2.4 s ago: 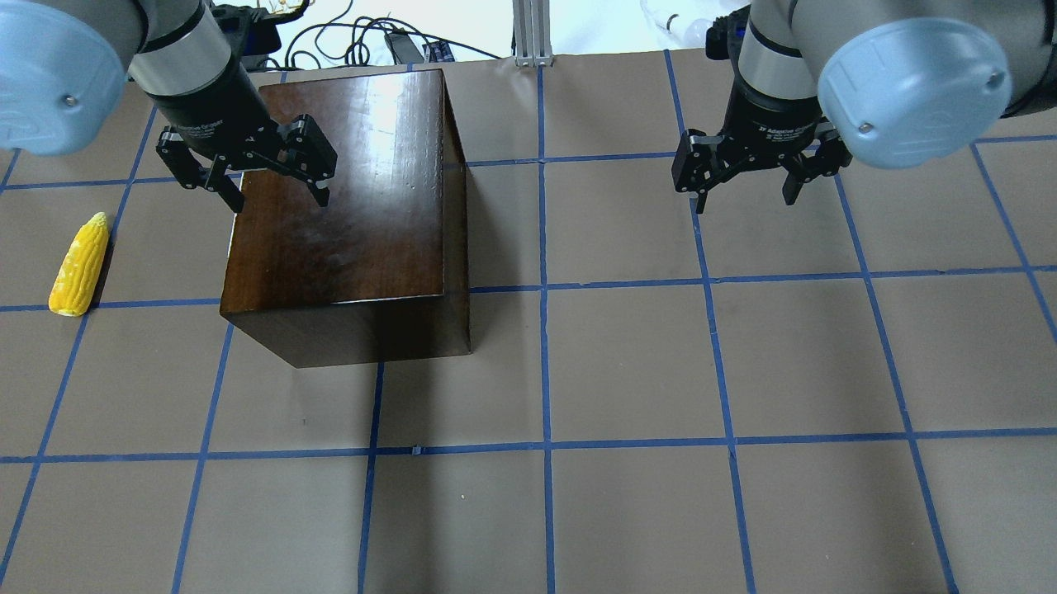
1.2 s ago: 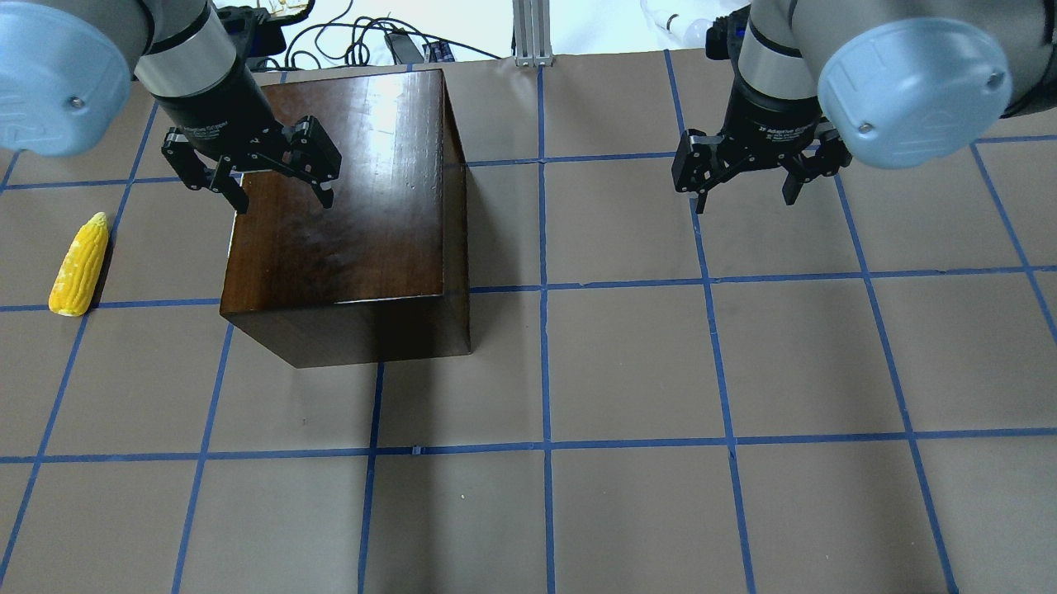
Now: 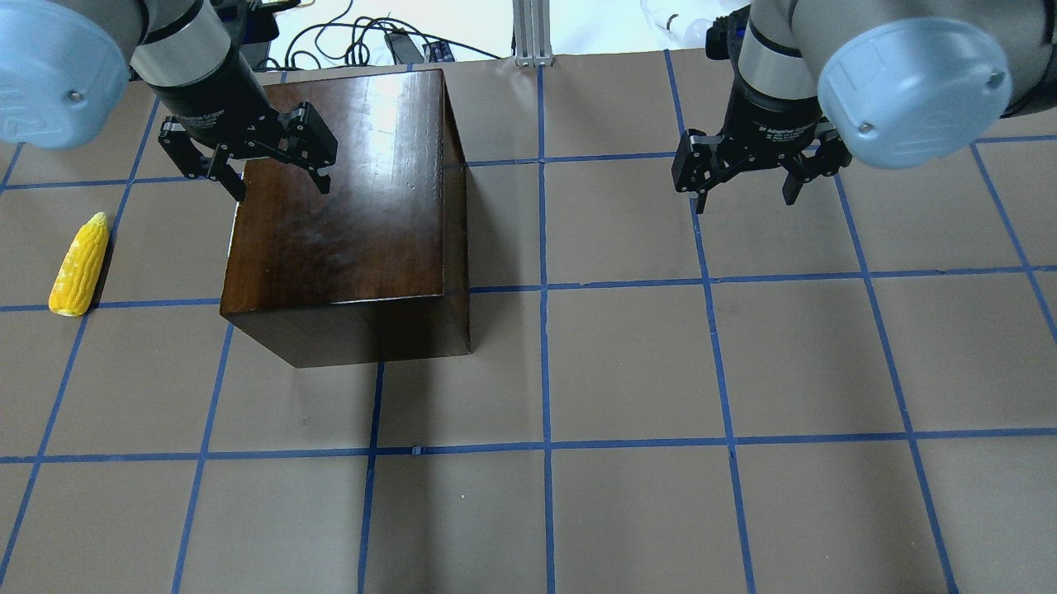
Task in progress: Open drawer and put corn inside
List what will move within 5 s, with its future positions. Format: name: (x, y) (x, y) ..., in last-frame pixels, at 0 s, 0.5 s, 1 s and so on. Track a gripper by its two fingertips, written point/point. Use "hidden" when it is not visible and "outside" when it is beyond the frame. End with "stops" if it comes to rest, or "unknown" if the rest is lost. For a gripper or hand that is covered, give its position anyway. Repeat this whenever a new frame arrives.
robot's left gripper: (247, 197)/(326, 190) (236, 186)/(316, 177) (174, 168)/(254, 153) (107, 161)/(182, 152) (102, 168)/(167, 163) (136, 182)/(192, 177) (172, 197)/(222, 189) (189, 208)/(236, 199) (198, 216)/(243, 207) (208, 222)/(252, 211) (216, 235)/(259, 224)

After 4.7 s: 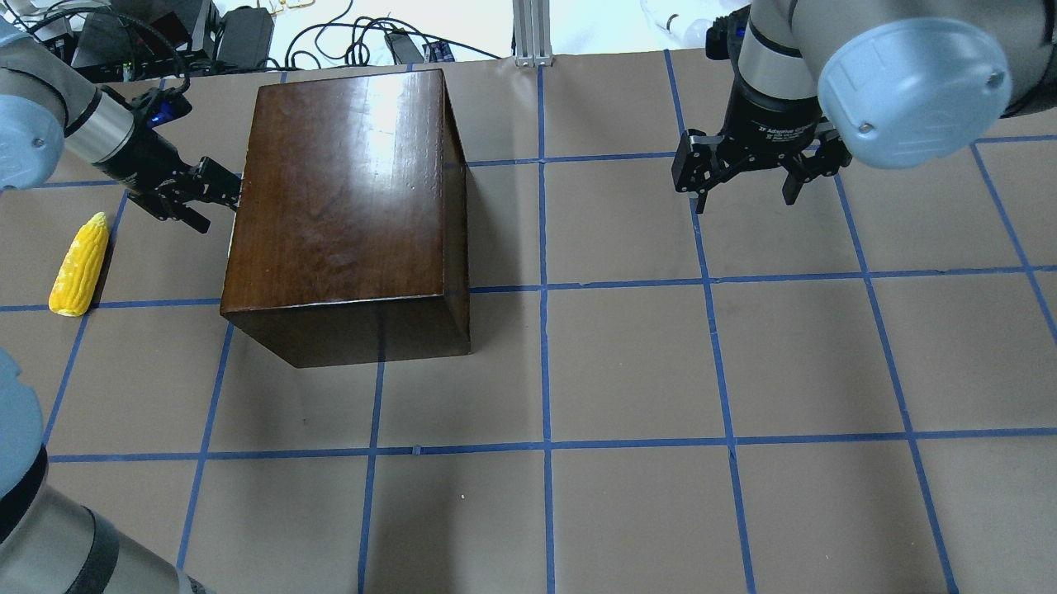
wooden drawer with pale interior: hidden hidden (274, 218) (260, 219) (248, 219) (234, 221) (213, 223) (203, 223) (197, 221) stops
robot's left gripper: (213, 230)/(256, 219) (216, 237)/(260, 226) (208, 241)/(250, 231) (189, 242)/(230, 232) (176, 243)/(216, 234) (160, 235)/(201, 228) (139, 239)/(178, 233) (129, 233)/(169, 229) (119, 229)/(159, 227) (113, 225)/(154, 225) (101, 223)/(143, 224)

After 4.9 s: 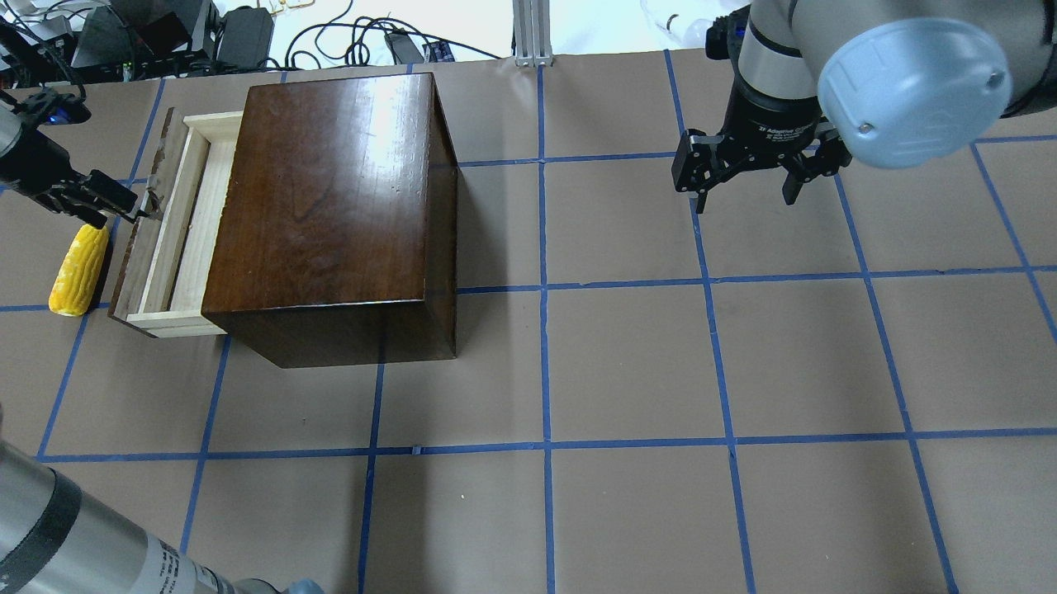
yellow corn cob: (79, 266) (79, 266) (79, 266) (79, 266) (79, 266) (79, 266) (78, 266) (73, 266) (58, 258) (37, 236) (71, 195)
robot's left gripper: (107, 225)/(148, 226) (51, 212)/(98, 213) outside/(40, 212) outside/(54, 226) (19, 245)/(74, 242) (44, 262)/(96, 257) (58, 267)/(109, 262) (66, 274)/(104, 271) (64, 270)/(81, 269) (41, 243)/(56, 243) (31, 189)/(48, 189)

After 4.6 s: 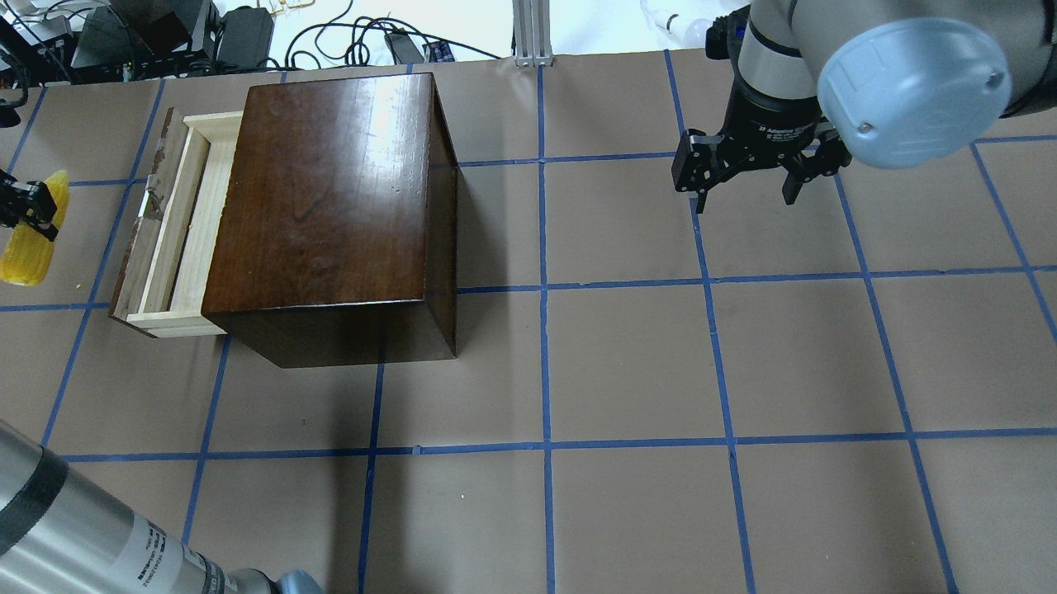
yellow corn cob: (35, 231) (77, 189) (120, 146) (172, 162) (192, 183) (200, 193) (207, 200) stops
robot's left gripper: (39, 238)/(54, 237) (32, 179)/(49, 179) (111, 144)/(129, 143) (178, 171)/(195, 169) (200, 192)/(215, 190) (209, 205)/(225, 202) (195, 206)/(236, 199) (172, 195)/(229, 185) (131, 170)/(196, 164) (133, 127)/(207, 124) (231, 132)/(310, 132)

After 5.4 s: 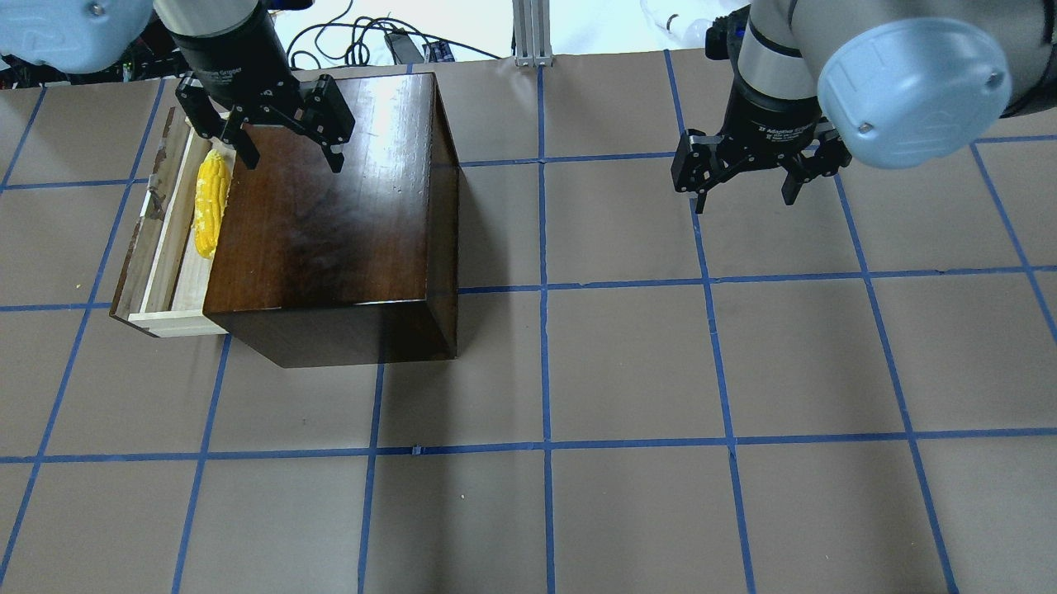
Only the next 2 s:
robot's left gripper: (259, 166)/(338, 169) (264, 207)/(341, 210) (261, 218)/(339, 220) stops

